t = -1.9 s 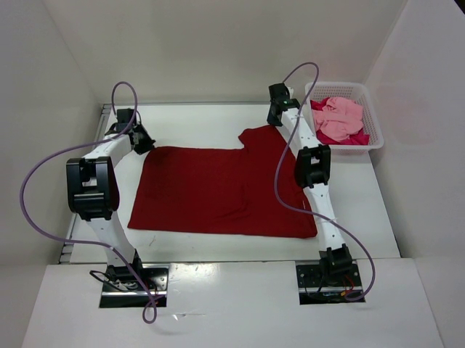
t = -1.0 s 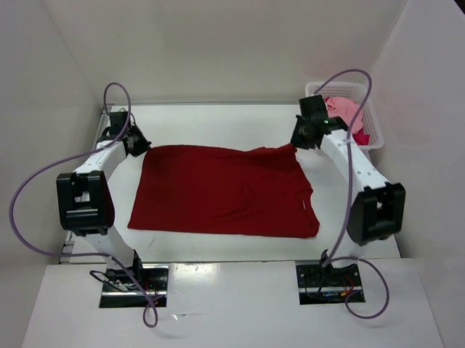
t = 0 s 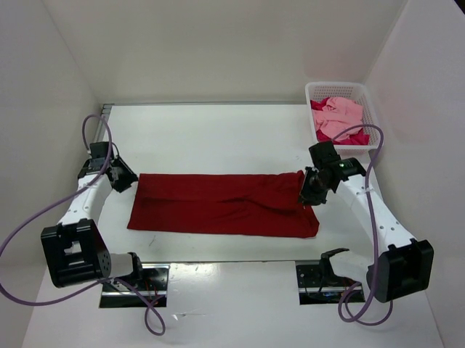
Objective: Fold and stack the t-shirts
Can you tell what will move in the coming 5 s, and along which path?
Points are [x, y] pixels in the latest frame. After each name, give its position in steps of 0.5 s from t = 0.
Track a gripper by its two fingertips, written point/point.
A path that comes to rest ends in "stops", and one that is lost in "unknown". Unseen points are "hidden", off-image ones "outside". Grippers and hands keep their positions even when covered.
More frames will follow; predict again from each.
robot's left gripper: [130, 184]/[136, 180] [142, 169]/[148, 165] [159, 180]/[164, 177] [161, 177]/[165, 174] [161, 173]/[166, 170] [163, 165]/[167, 162] [175, 172]/[180, 169] [169, 172]/[173, 169] [153, 171]/[156, 167] [169, 167]/[173, 164] [170, 173]/[174, 170]
robot's right gripper: [298, 202]/[302, 203] [276, 194]/[276, 194] [255, 185]/[263, 186] [260, 190]/[260, 190] [249, 212]/[249, 212] [253, 205]/[254, 206] [296, 170]/[299, 173] [303, 174]/[303, 174] [305, 173]/[307, 174] [296, 171]/[299, 171] [302, 174]/[304, 175]

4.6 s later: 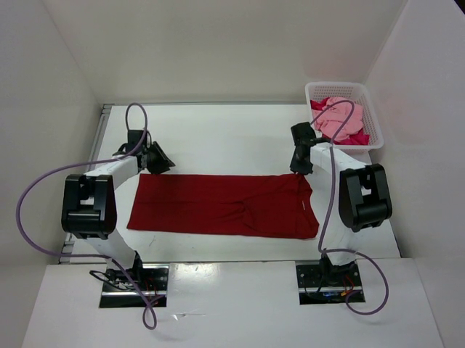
dark red t-shirt: [224, 205] [224, 205] [224, 205] [224, 205] [224, 205] [224, 205] [216, 195] [197, 171] [190, 162] [190, 162] [197, 165]
robot's left gripper: [169, 168]/[173, 165] [170, 174]/[174, 171] [162, 174]/[165, 171] [154, 171]/[157, 168] [175, 172]/[179, 169] [163, 179]/[166, 176] [187, 155]/[188, 154] [195, 157]/[196, 157] [186, 156]/[188, 155] [164, 152]/[165, 151] [164, 164]/[166, 163]
robot's right gripper: [297, 172]/[300, 173] [302, 175]/[303, 175] [301, 180]/[302, 180] [300, 172]/[306, 175] [290, 182]/[290, 182] [293, 186]/[295, 187] [270, 199]/[270, 199] [236, 143]/[236, 143] [228, 126]/[232, 127] [191, 201]/[199, 202] [186, 202]/[186, 202]

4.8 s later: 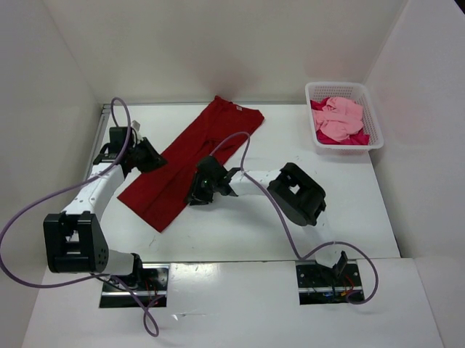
dark red t-shirt: [190, 162] [211, 171] [227, 178] [227, 178] [227, 178] [227, 179] [229, 173] [231, 160] [232, 155] stops
robot's left gripper: [164, 163]/[166, 162] [171, 172]/[176, 170] [181, 214]/[196, 208] [181, 238]/[191, 233] [187, 247]/[195, 242] [193, 240]/[193, 240] [193, 240]/[193, 240] [202, 164]/[202, 164] [203, 161]/[204, 160] [199, 152]/[201, 150] [208, 189]/[210, 187]
robot's right gripper: [185, 202]/[190, 204] [232, 205]/[232, 205] [256, 215]/[264, 220] [256, 244]/[265, 248] [253, 242]/[259, 245] [254, 242]/[254, 243] [255, 244]/[255, 244] [262, 173]/[262, 173] [263, 161]/[263, 161] [262, 150]/[267, 153] [251, 193]/[251, 193]

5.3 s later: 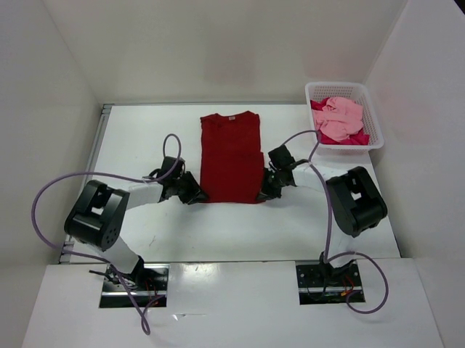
dark red t-shirt: [231, 158] [231, 164] [231, 171] [230, 177] [227, 171] [223, 164] [223, 164] [223, 164] [223, 165] [223, 165] [209, 151]
robot's left gripper: [204, 199]/[207, 196] [193, 206]/[201, 200] [203, 200]/[203, 200] [197, 204]/[197, 204] [199, 154]/[199, 154] [190, 152]/[191, 152] [194, 145]/[198, 141] [205, 173]/[208, 170] [196, 180]/[208, 170] [187, 176]/[199, 167] [208, 156]/[208, 156]
robot's right gripper: [256, 199]/[256, 199] [262, 194]/[269, 198] [262, 201]/[262, 201] [260, 217]/[260, 217] [260, 152]/[260, 152] [248, 139]/[248, 139] [251, 144]/[251, 144] [247, 172]/[247, 172] [248, 175]/[248, 175] [247, 166]/[253, 168] [251, 162]/[256, 165]

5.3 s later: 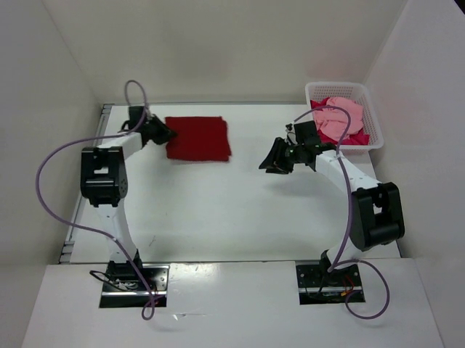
dark red t-shirt: [198, 138] [163, 136] [139, 135] [138, 135] [136, 135] [131, 134] stops
light pink t-shirt: [339, 118] [339, 118] [339, 118] [339, 118] [339, 118] [339, 118] [339, 118] [339, 118] [338, 119] [337, 117] [334, 101]
robot's left gripper: [176, 135]/[176, 135] [117, 149]/[122, 140] [101, 147]/[104, 141] [175, 141]/[175, 141] [161, 144]/[161, 144] [154, 148]/[165, 136] [194, 167]/[206, 159] [192, 172]/[202, 165] [189, 172]/[200, 165] [189, 174]/[200, 166] [192, 166]/[202, 159]
robot's right gripper: [260, 167]/[265, 170] [259, 168]/[265, 171] [262, 171]/[264, 172] [264, 172]/[264, 172] [280, 157]/[280, 157] [320, 104]/[324, 108] [331, 116]/[340, 122] [336, 114]/[337, 115] [330, 126]/[337, 132] [334, 122]/[334, 122] [346, 77]/[346, 77]

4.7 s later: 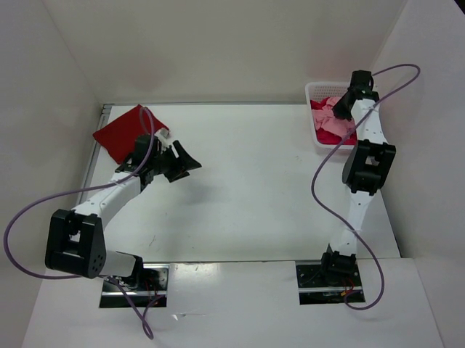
light pink t-shirt: [337, 117] [332, 93] [263, 126] [214, 168] [219, 169] stops
robot's left gripper: [190, 173]/[200, 165] [190, 163]/[200, 156] [171, 155]/[180, 146] [152, 165]/[160, 154] [163, 170]/[169, 165] [165, 179]/[171, 174] [167, 182]/[171, 177] [166, 180]/[170, 176] [167, 179]/[170, 176] [167, 172]/[167, 172] [166, 161]/[166, 161]
robot's right gripper: [336, 115]/[336, 115] [336, 53]/[336, 53] [247, 41]/[247, 41] [263, 157]/[266, 161] [253, 165]/[253, 165] [242, 161]/[242, 161] [241, 162]/[241, 162] [241, 167]/[241, 167] [241, 169]/[242, 169] [236, 160]/[241, 161] [220, 166]/[226, 165]

